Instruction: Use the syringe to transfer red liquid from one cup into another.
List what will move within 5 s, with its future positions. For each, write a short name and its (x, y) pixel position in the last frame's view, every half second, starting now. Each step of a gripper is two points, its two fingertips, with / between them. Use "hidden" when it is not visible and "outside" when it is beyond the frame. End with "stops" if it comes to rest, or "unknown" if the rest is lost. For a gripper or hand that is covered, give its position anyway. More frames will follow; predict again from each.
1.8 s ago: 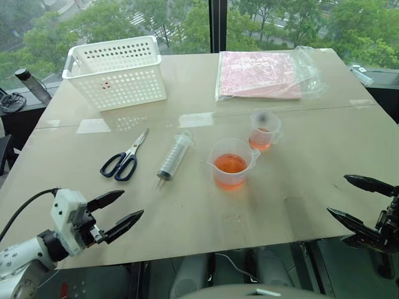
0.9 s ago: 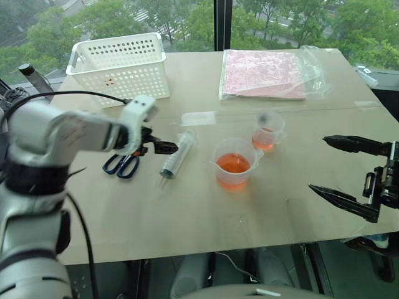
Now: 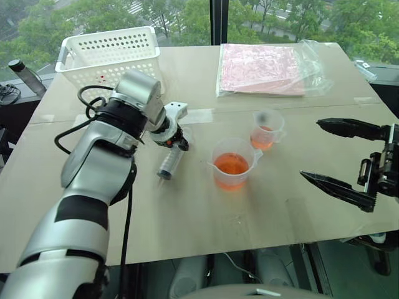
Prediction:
clear plastic syringe: (174, 155) (209, 89) (234, 108) (241, 136) (239, 148) (239, 147) (239, 147) (238, 147) (236, 148) (236, 146) (237, 145)
left gripper: (178, 145)/(188, 150) (216, 74)/(223, 77) (239, 96)/(248, 107) (247, 124)/(254, 139) (245, 135)/(251, 151) (245, 135)/(251, 150) (245, 135)/(252, 150) (244, 136)/(249, 151) stops
right gripper: (316, 123)/(300, 171) (337, 120)/(310, 152) (342, 146)/(317, 181) (348, 167)/(326, 207) (324, 132)/(299, 171) (277, 116)/(257, 140) (261, 118)/(247, 132) (252, 122)/(244, 128) (250, 121)/(243, 127) (250, 118)/(242, 125) (252, 115)/(244, 122)

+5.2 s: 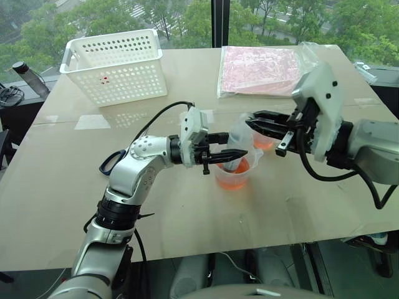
clear plastic syringe: (238, 144) (238, 143) (242, 147) (239, 132) (242, 107) (276, 64) (272, 88) (272, 96) (275, 97) (276, 98) (279, 100)
left gripper: (243, 137)/(248, 151) (243, 137)/(248, 151) (246, 141)/(251, 156) (243, 124)/(250, 139) (246, 101)/(255, 114) (280, 44)/(294, 58) (273, 78)/(285, 90) (274, 88)/(285, 100) (277, 88)/(288, 101) (278, 88)/(289, 101) (281, 91)/(291, 103)
right gripper: (252, 113)/(245, 121) (254, 111)/(246, 119) (292, 111)/(269, 141) (322, 151)/(298, 182) (332, 169)/(308, 206) (350, 151)/(319, 178) (351, 134)/(317, 156) (335, 106)/(305, 125) (309, 69)/(284, 83) (306, 67)/(281, 83) (307, 61)/(284, 76)

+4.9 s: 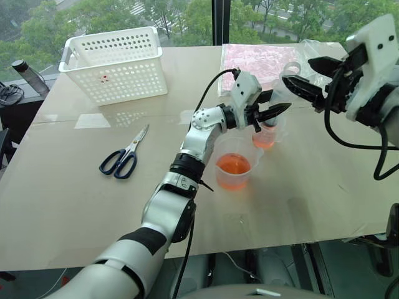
clear plastic syringe: (279, 100) (279, 100) (277, 100) (278, 106) (278, 107) (279, 99) (281, 74) (279, 77) (216, 45) (184, 120) (191, 140)
left gripper: (281, 91)/(291, 103) (281, 91)/(291, 103) (280, 91)/(291, 103) (281, 95)/(292, 108) (281, 95)/(292, 108) (282, 86)/(293, 99) (285, 59)/(297, 70) (282, 62)/(294, 74) (220, 27)/(226, 31) (186, 103)/(193, 108) (195, 126)/(201, 131)
right gripper: (308, 60)/(282, 77) (305, 63)/(293, 70) (297, 64)/(289, 69) (295, 73)/(288, 77) (294, 77)/(287, 82) (296, 81)/(285, 89) (314, 108)/(288, 130) (355, 149)/(327, 173) (352, 146)/(324, 169) (342, 159)/(319, 188) (339, 167)/(317, 197)

